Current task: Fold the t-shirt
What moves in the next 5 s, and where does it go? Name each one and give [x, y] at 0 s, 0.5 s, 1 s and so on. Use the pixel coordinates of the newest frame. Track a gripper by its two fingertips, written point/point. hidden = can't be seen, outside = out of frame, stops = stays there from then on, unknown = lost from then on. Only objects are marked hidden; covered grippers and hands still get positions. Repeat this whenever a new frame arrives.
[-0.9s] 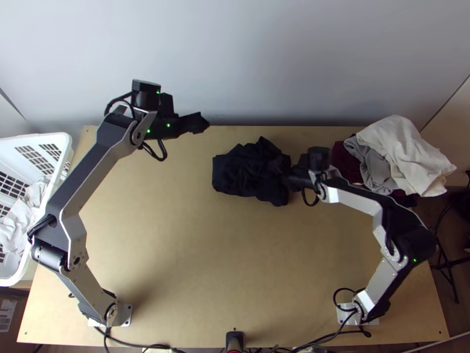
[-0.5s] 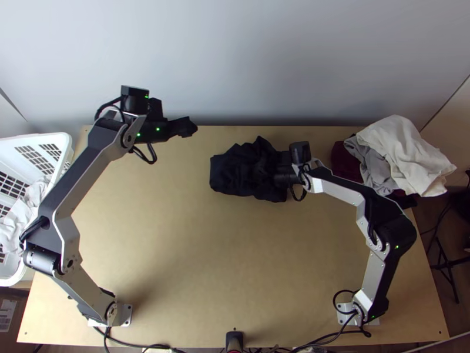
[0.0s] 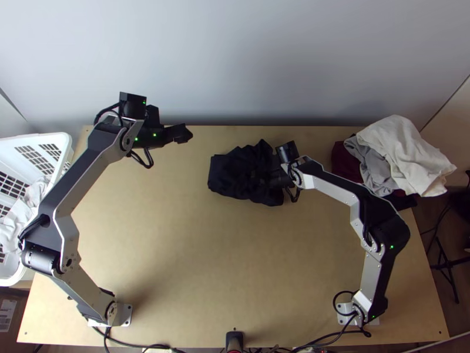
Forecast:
dark navy t-shirt: [248, 173] [275, 151] [315, 121] [375, 89] [414, 85] [415, 113] [411, 134] [405, 141] [411, 141] [415, 142] [416, 142]
robot's left gripper: [172, 140]/[193, 136] [164, 142]/[185, 137] [159, 145]/[180, 140] [160, 150]/[180, 145] [158, 159]/[178, 153] [156, 162]/[176, 156] [150, 165]/[171, 159] [148, 167]/[168, 161] [145, 170]/[166, 165] [142, 170]/[163, 165] [140, 170]/[160, 164]
robot's right gripper: [256, 184]/[258, 185] [269, 141]/[271, 142] [308, 101]/[310, 102] [374, 63]/[376, 64] [443, 55]/[445, 57] [433, 92]/[435, 93] [398, 132]/[400, 134] [389, 151]/[391, 152] [387, 144]/[408, 154] [386, 136]/[410, 147] [379, 144]/[404, 154]

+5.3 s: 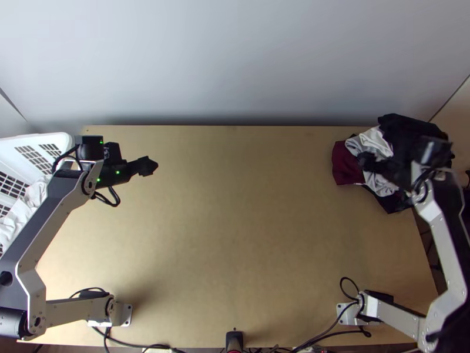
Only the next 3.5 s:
robot's left gripper: [137, 171]/[158, 165] [130, 176]/[150, 171] [118, 184]/[140, 182] [114, 188]/[137, 188] [110, 197]/[134, 200] [102, 205]/[127, 208] [102, 207]/[127, 210] [106, 217]/[127, 215]
robot's right gripper: [354, 155]/[380, 161] [309, 178]/[335, 176] [308, 192]/[334, 185] [316, 192]/[342, 186] [316, 207]/[342, 197] [330, 207]/[358, 198] [346, 205]/[378, 201] [336, 217]/[365, 213]

